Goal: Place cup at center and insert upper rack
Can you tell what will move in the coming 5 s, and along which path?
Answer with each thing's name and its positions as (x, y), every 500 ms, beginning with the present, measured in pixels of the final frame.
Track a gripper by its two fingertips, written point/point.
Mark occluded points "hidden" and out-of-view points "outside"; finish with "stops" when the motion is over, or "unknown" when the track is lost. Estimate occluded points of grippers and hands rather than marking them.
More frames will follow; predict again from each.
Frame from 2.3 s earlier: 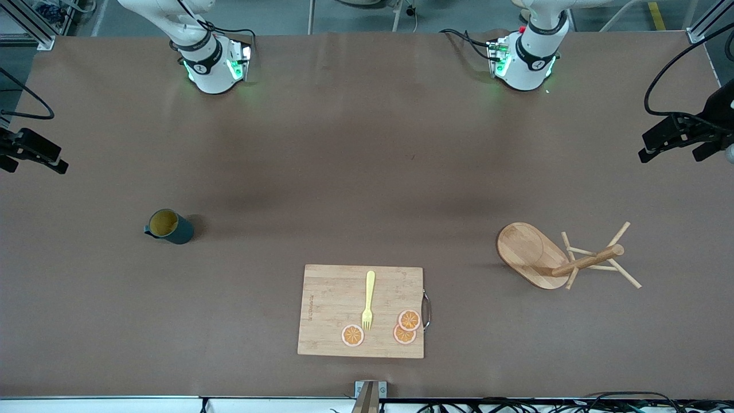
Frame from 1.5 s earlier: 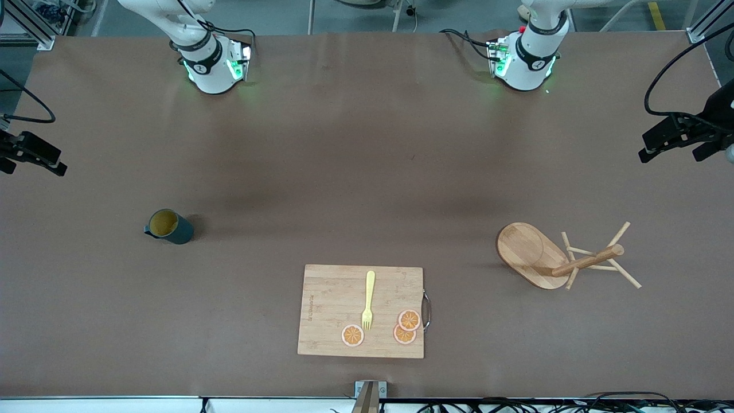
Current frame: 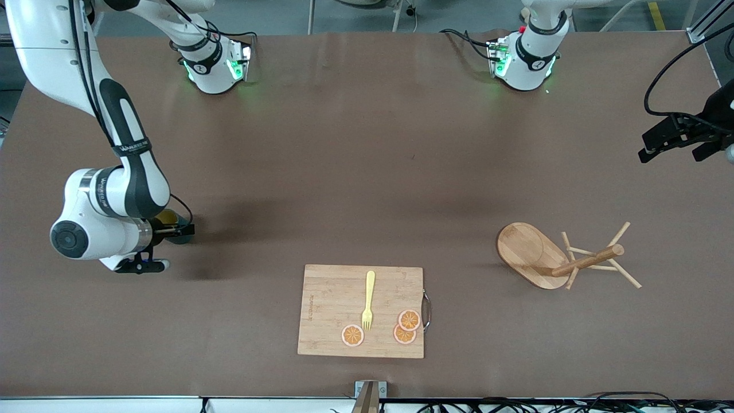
dark teal mug: (170, 226) (172, 227) (179, 229) (185, 231) hidden (371, 200) (390, 187) stops
robot's left gripper: (643, 158)/(693, 157) (643, 158)/(693, 157) (643, 158)/(693, 157) (643, 158)/(693, 157) (643, 158)/(693, 157) (642, 158)/(693, 157) (627, 157)/(678, 157) (629, 157)/(679, 157) (620, 160)/(669, 161) (538, 150)/(580, 151) (456, 136)/(497, 133)
robot's right gripper: (160, 229)/(190, 228) (169, 223)/(191, 223) (185, 223)/(187, 223) (219, 226)/(221, 225) (322, 207)/(324, 207) (378, 190)/(380, 190) (401, 174)/(403, 174) (404, 177)/(412, 177) (389, 165)/(421, 167) (288, 192)/(328, 201) (148, 229)/(187, 241)

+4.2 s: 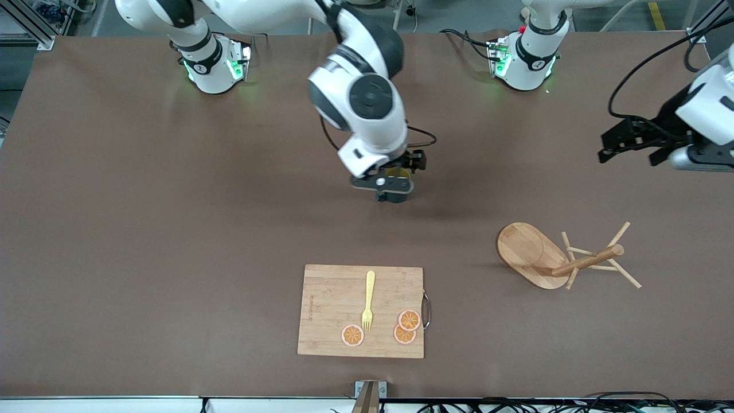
robot's left gripper: (598, 158)/(645, 161) (513, 144)/(554, 144) (428, 135)/(467, 130) (348, 147)/(381, 133) (327, 154)/(354, 136) (326, 160)/(351, 142) (330, 162)/(354, 145) (337, 167)/(361, 151) (341, 173)/(365, 158) (347, 182)/(371, 166) (352, 190)/(375, 174)
robot's right gripper: (374, 166)/(410, 169) (238, 206)/(278, 217) (120, 230)/(160, 241) (34, 209)/(79, 218) outside/(30, 193) outside/(42, 191) (5, 190)/(55, 191) (12, 189)/(60, 190) stops

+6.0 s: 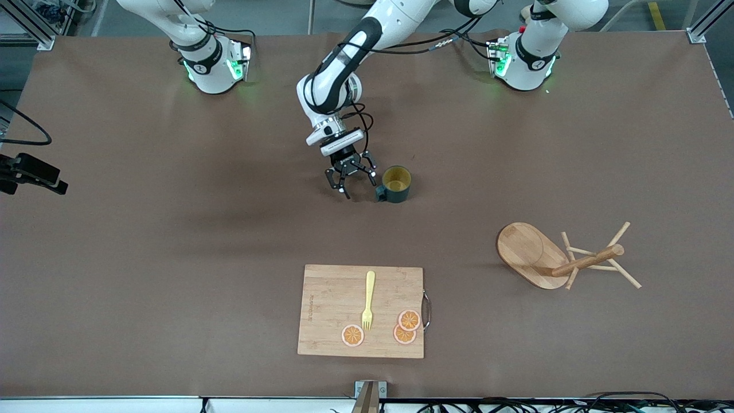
dark teal mug: (395, 185) (395, 185) (395, 185) (396, 186) (397, 189) (399, 195) (397, 198) (395, 197) (393, 190) (399, 184) (434, 188)
robot's left gripper: (350, 198)/(374, 186) (356, 203)/(378, 191) (359, 207)/(382, 195) (359, 210)/(382, 198) (361, 214)/(383, 201) (368, 218)/(386, 208) (376, 216)/(383, 212) (378, 213)/(380, 212) (371, 204)/(372, 203) (376, 203)/(376, 202) (404, 207)/(404, 205)

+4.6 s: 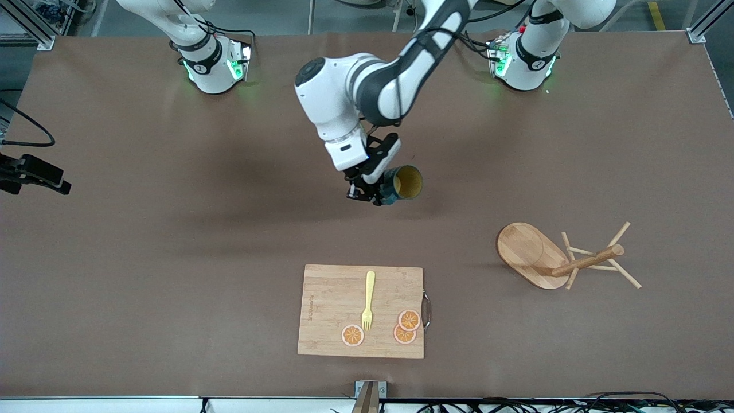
dark teal mug: (401, 184) (440, 188) (477, 184) (502, 194) (527, 204) (543, 221) (552, 236) (558, 245) (563, 249) (567, 251) (566, 256)
robot's left gripper: (378, 204)/(379, 203) (410, 207)/(411, 206) (459, 209)/(460, 207) (496, 218)/(496, 216) (525, 228)/(524, 226) (546, 249)/(545, 247) (560, 265)/(559, 263) (563, 274)/(562, 272) (570, 277)/(569, 275) (573, 278)/(572, 276) (578, 279)/(577, 277)

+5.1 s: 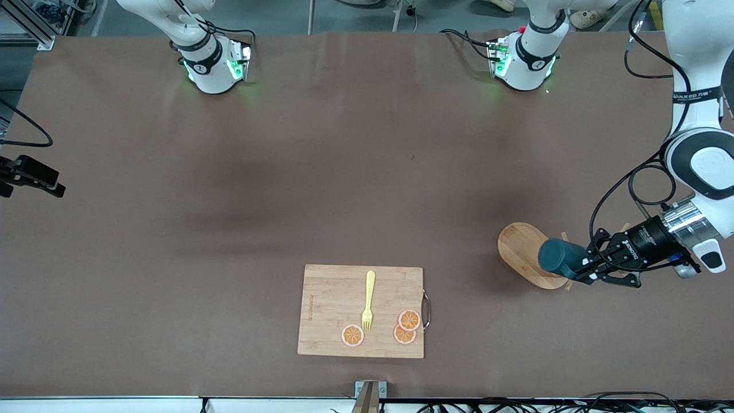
robot's left gripper: (579, 281)/(577, 276) (592, 293)/(577, 264) (618, 261)/(610, 226) (630, 190)/(642, 163) (638, 172)/(669, 157) (651, 167)/(702, 165) (648, 166)/(703, 168) (661, 159)/(721, 164) (659, 159)/(718, 164) (664, 159)/(723, 163) (666, 158)/(724, 163)
robot's right gripper: (12, 192)/(60, 192) (12, 192)/(60, 192) (12, 193)/(60, 193) (10, 191)/(59, 191) (13, 182)/(61, 182) (18, 175)/(66, 175) (16, 175)/(63, 176) (7, 174)/(56, 174) (14, 168)/(62, 168) (15, 168)/(63, 168) (20, 168)/(70, 168)

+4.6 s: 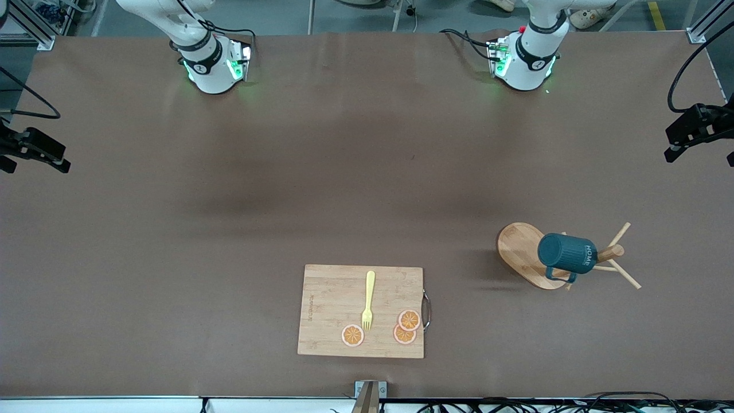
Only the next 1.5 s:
robot's left gripper: (669, 159)/(728, 162) (666, 158)/(724, 163) (662, 157)/(720, 162) (652, 149)/(706, 154)
robot's right gripper: (16, 169)/(66, 168) (19, 167)/(70, 167) (22, 161)/(72, 161) (27, 158)/(76, 157)

